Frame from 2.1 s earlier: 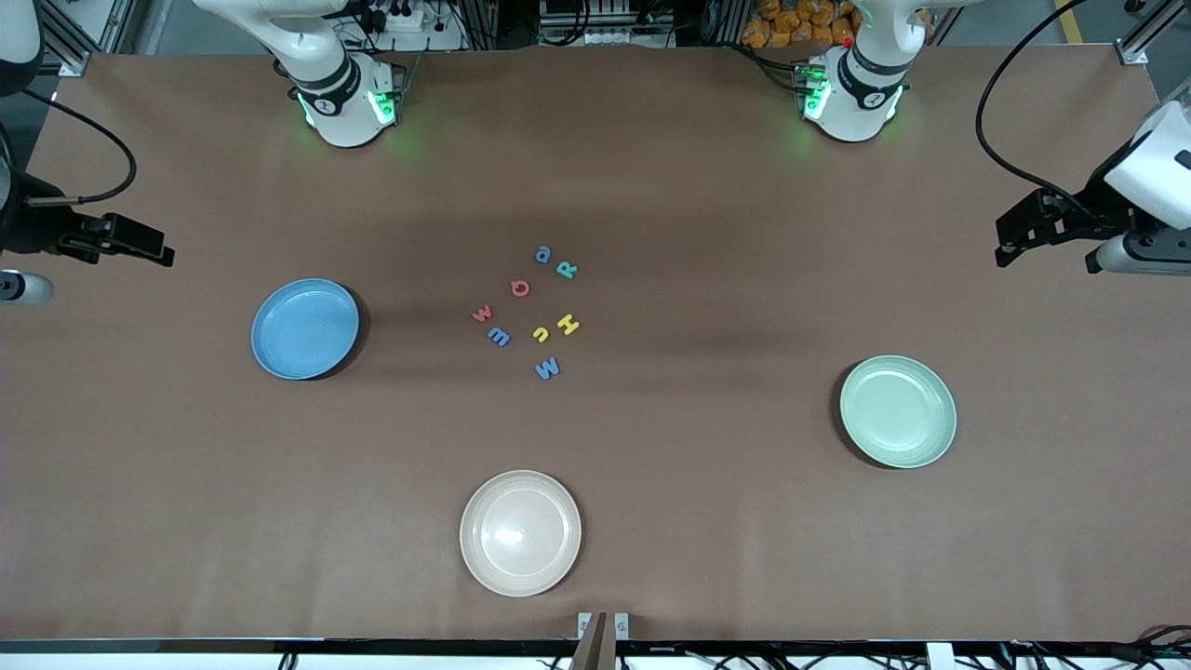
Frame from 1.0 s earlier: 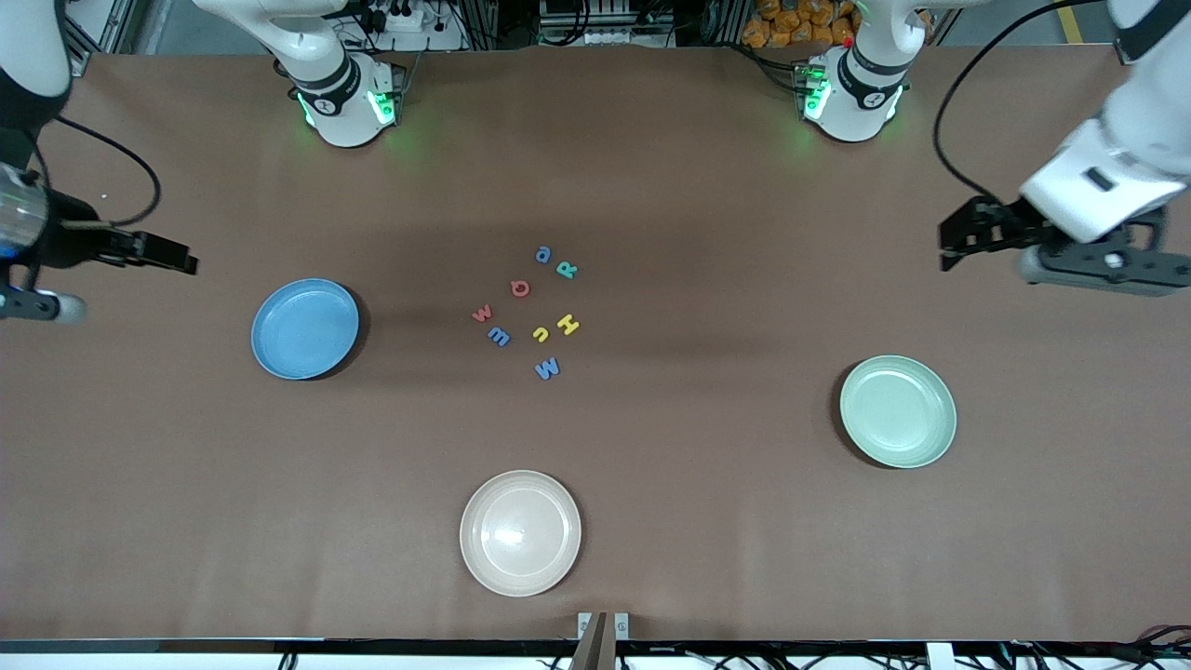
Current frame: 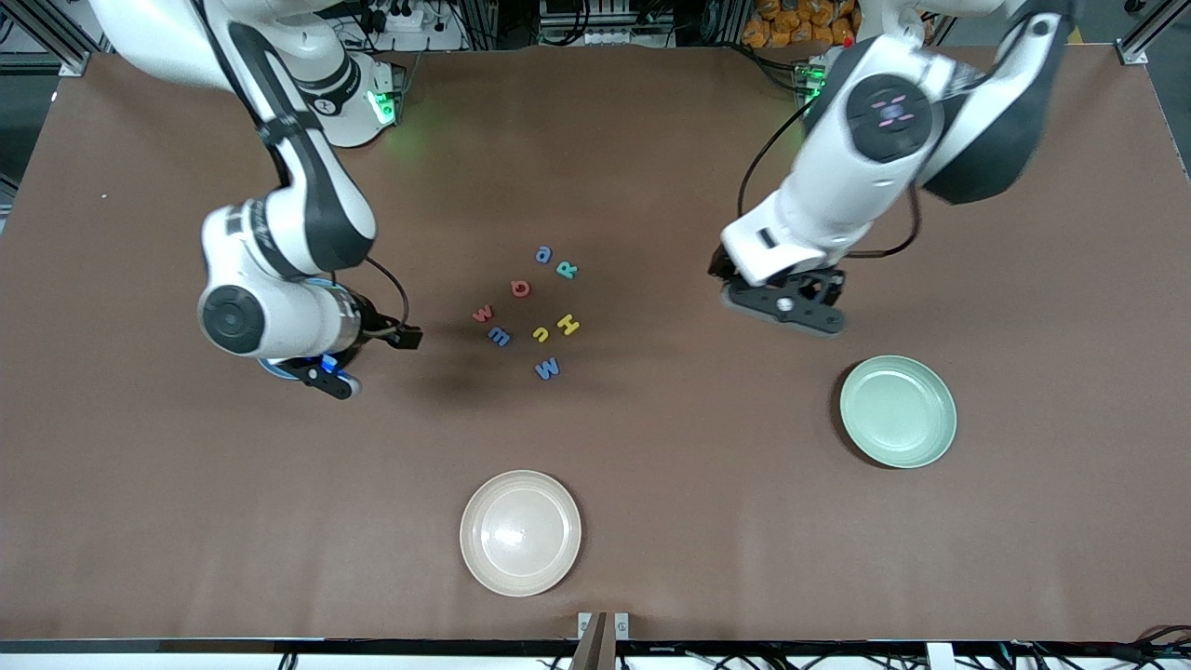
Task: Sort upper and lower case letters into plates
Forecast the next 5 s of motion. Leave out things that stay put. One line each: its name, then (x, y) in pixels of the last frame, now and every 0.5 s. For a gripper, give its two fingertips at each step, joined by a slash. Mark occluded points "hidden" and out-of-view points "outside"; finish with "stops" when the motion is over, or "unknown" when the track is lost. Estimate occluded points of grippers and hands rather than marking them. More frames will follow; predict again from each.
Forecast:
robot's left gripper: (726, 290)/(791, 310) (643, 280)/(701, 304) (609, 291)/(661, 310) (619, 297)/(671, 315) stops
robot's right gripper: (368, 308)/(414, 331) (433, 308)/(473, 334) (455, 300)/(493, 326) (461, 293)/(499, 317) (463, 287)/(501, 311) (462, 288)/(500, 311) (466, 294)/(499, 314) (470, 299)/(499, 317) (470, 301)/(495, 316) (471, 302)/(492, 315) (474, 304)/(485, 311)

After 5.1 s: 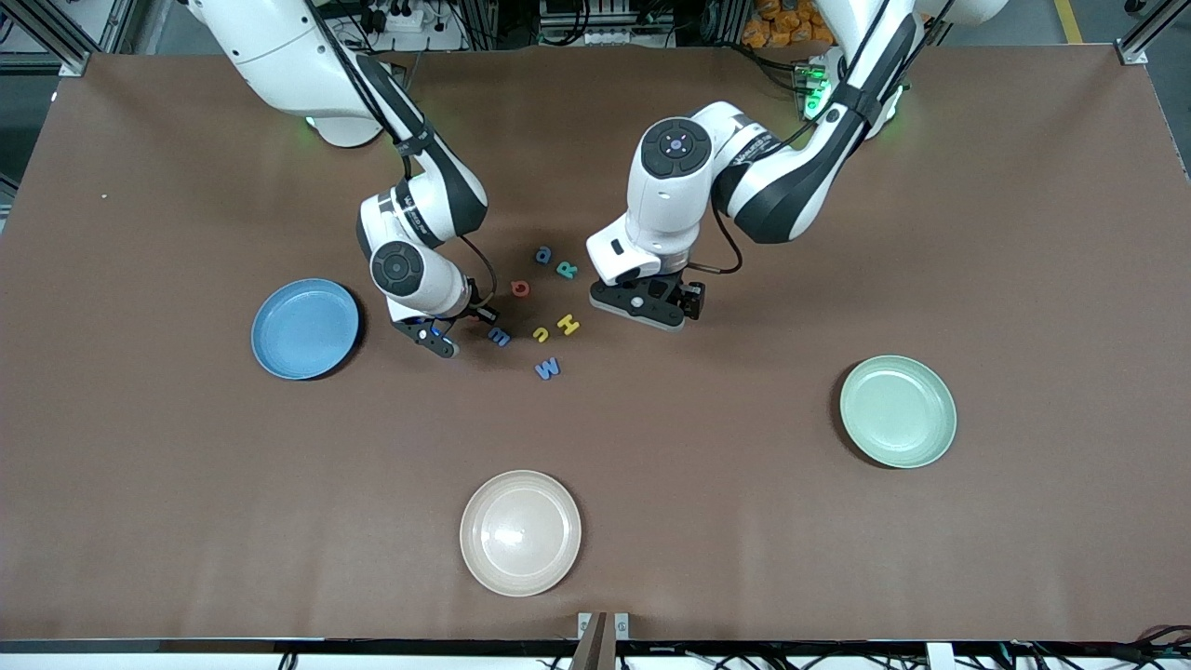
yellow uppercase H: (568, 324) (568, 324) (568, 324) (568, 324) (568, 324) (568, 324) (568, 324) (568, 324) (573, 329) (617, 350) (709, 369)
robot's left gripper: (618, 303)/(671, 320) (604, 304)/(657, 320) (556, 294)/(602, 316) (567, 294)/(601, 326) (560, 296)/(587, 323) (554, 307)/(579, 331) (550, 304)/(573, 328) (553, 308)/(574, 330) (558, 318)/(569, 329) (614, 344)/(628, 354) (833, 392)/(851, 403)
robot's right gripper: (474, 304)/(485, 311) (444, 296)/(456, 303) (287, 296)/(300, 301) (242, 310)/(254, 315) (274, 323)/(286, 328) (277, 324)/(300, 334) (251, 342)/(294, 359) (257, 362)/(303, 377) (285, 376)/(334, 385) (324, 390)/(374, 391) (388, 384)/(438, 384)

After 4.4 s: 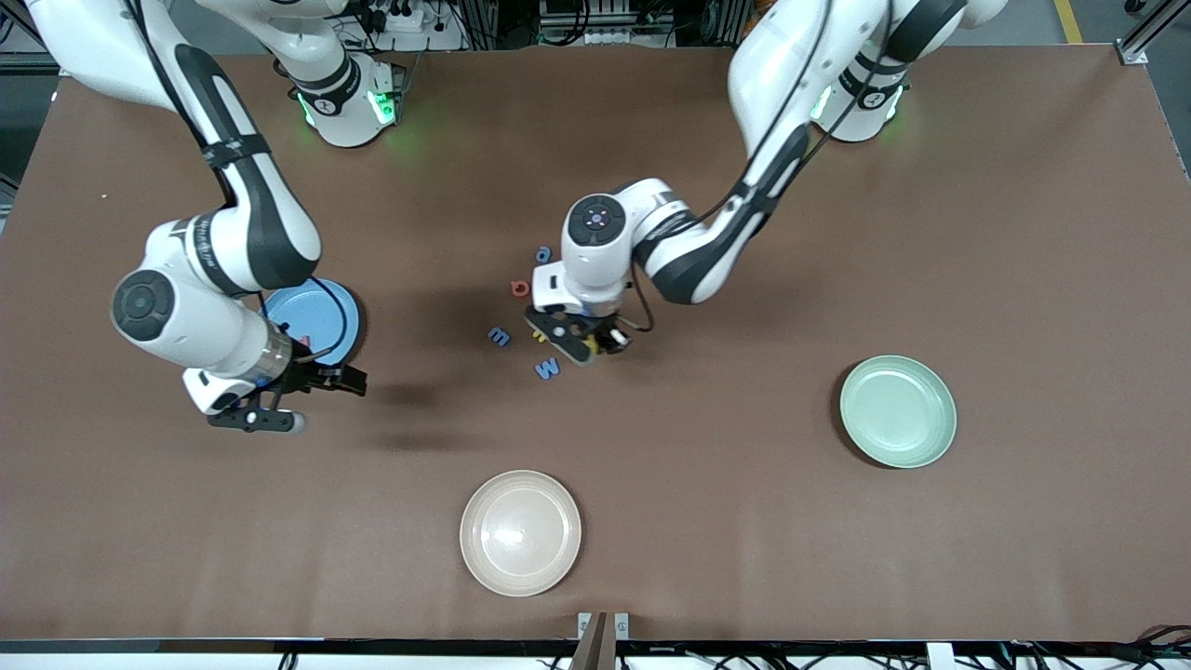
yellow uppercase H: (592, 344) (683, 364) (775, 384) (866, 403) stops
robot's left gripper: (585, 339)/(598, 349) (783, 385)/(800, 395) (870, 396)/(887, 404) (872, 398)/(903, 413) (850, 391)/(901, 421) (769, 361)/(822, 389) (731, 340)/(784, 369) (706, 327)/(759, 354) (703, 327)/(751, 352) (699, 325)/(746, 350) (670, 317)/(720, 339)
robot's right gripper: (311, 387)/(361, 390) (369, 388)/(420, 386) (440, 371)/(491, 377) (501, 357)/(549, 366) (511, 345)/(556, 360) (522, 333)/(565, 350) (530, 327)/(571, 344) (531, 328)/(571, 344) (546, 333)/(561, 339) (546, 333)/(561, 339) (521, 329)/(537, 336)

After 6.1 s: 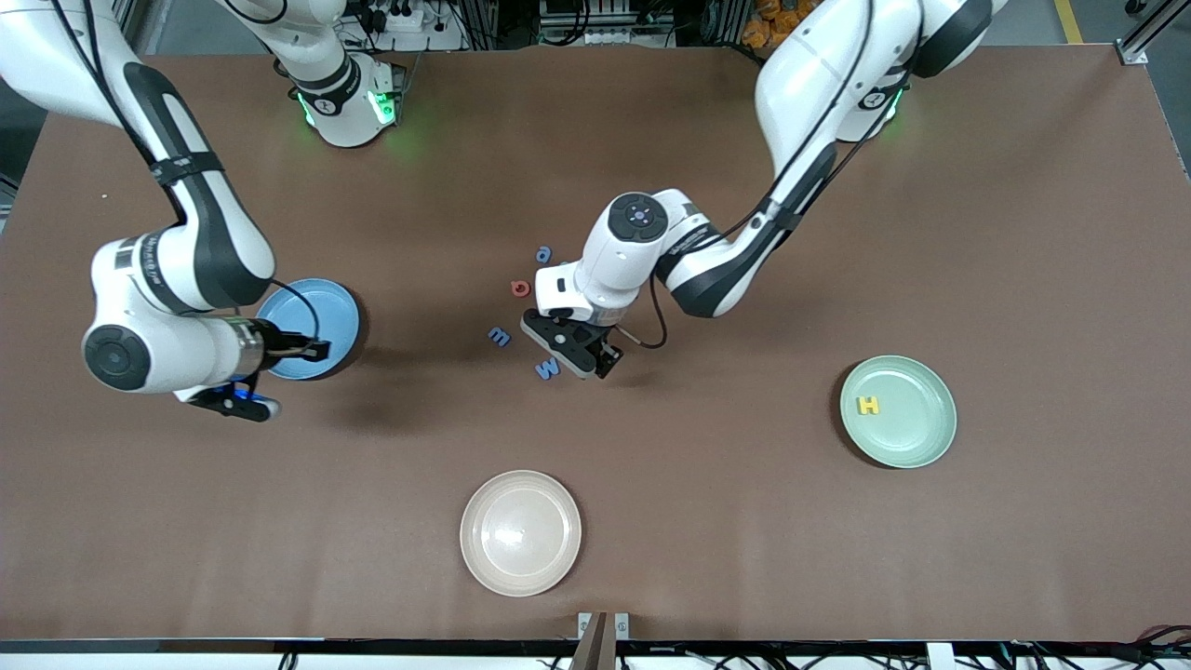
blue uppercase W: (547, 369) (547, 369) (547, 369) (547, 369) (547, 368) (543, 368) (558, 389) (627, 399) (789, 390) hidden hidden
robot's left gripper: (547, 346)/(582, 374) (538, 347)/(565, 370) (537, 351)/(563, 374) (528, 352)/(552, 375) (531, 358)/(554, 380) (532, 360)/(547, 375) (540, 374)/(553, 386) (585, 408)/(601, 420) (770, 391)/(787, 402) (898, 381)/(914, 392) (889, 380)/(910, 396)
robot's right gripper: (303, 338)/(321, 342) (294, 332)/(310, 335) (274, 328)/(310, 334) (248, 328)/(299, 336) (259, 334)/(311, 341) (259, 334)/(311, 341) (285, 332)/(337, 340) (341, 328)/(390, 343) (406, 320)/(447, 348) (454, 322)/(486, 357) (464, 321)/(495, 357)

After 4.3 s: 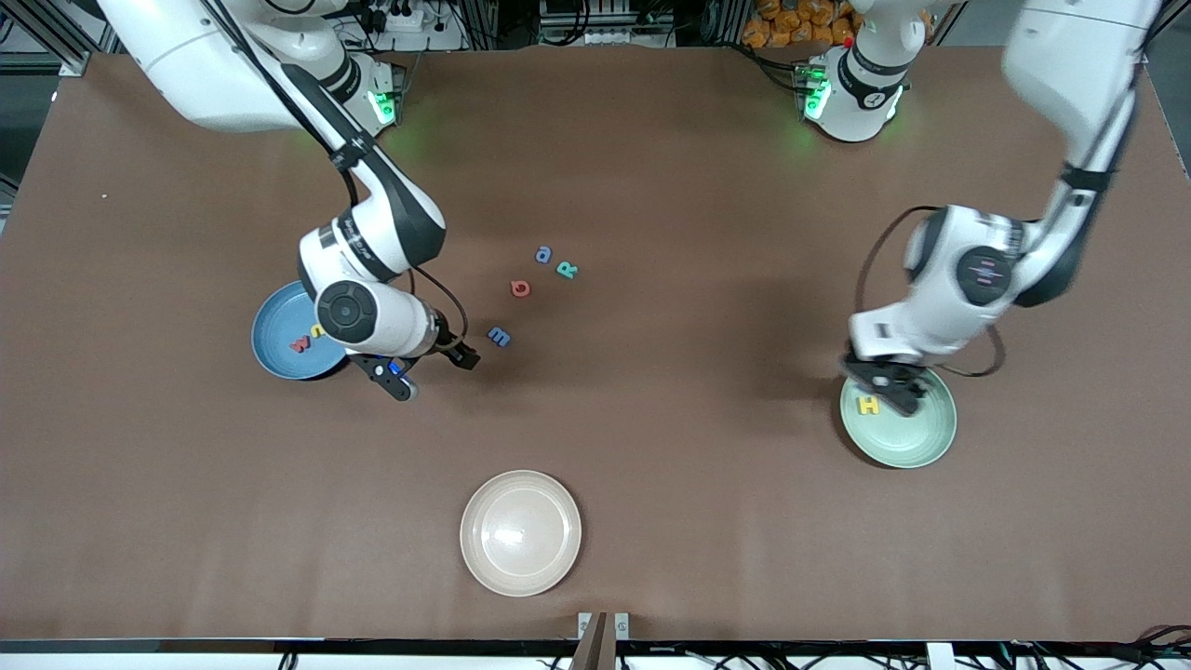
robot's left gripper: (861, 381)/(878, 392) (893, 380)/(909, 393) (870, 375)/(906, 402) (836, 359)/(886, 389) (746, 329)/(800, 350) (682, 298)/(737, 312) (677, 297)/(732, 313) (645, 281)/(701, 290) (607, 275)/(661, 285) (584, 280)/(632, 297) (566, 258)/(607, 277)
robot's right gripper: (433, 322)/(470, 353) (465, 320)/(496, 355) (465, 322)/(496, 357) (475, 318)/(506, 352) (487, 314)/(519, 347) (486, 313)/(518, 345) (484, 315)/(515, 346) (488, 320)/(514, 346) stops

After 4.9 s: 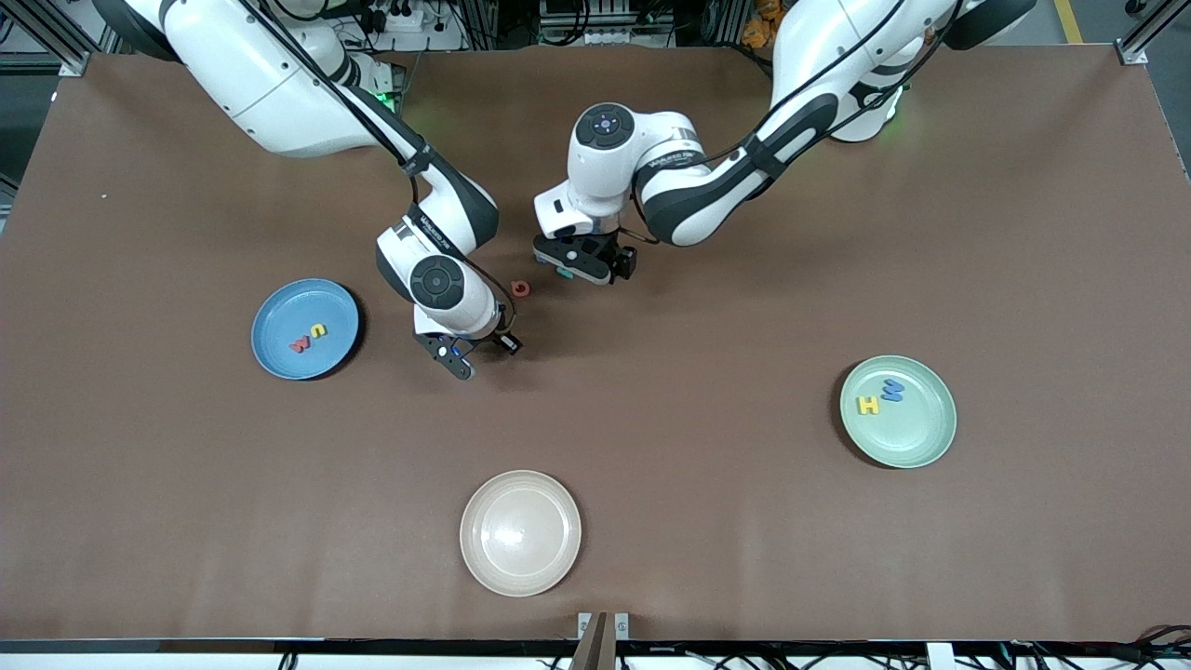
blue lowercase m: hidden hidden hidden hidden (292, 339) (305, 344) (315, 345) (322, 346) hidden hidden (322, 346)
robot's left gripper: (566, 259)/(609, 279) (564, 260)/(599, 278) (555, 263)/(587, 280) (554, 267)/(583, 282) (550, 262)/(580, 276) (551, 260)/(579, 274) (553, 261)/(580, 274) (560, 270)/(576, 278) (600, 302)/(619, 308) (763, 342)/(784, 349) (854, 358)/(875, 365)
robot's right gripper: (492, 328)/(507, 341) (482, 330)/(498, 343) (408, 335)/(426, 346) (305, 330)/(325, 339) (277, 326)/(297, 333) (269, 324)/(296, 333) (256, 320)/(303, 337) (262, 321)/(308, 336) (291, 315)/(339, 328) (381, 293)/(430, 301) (468, 259)/(515, 267)

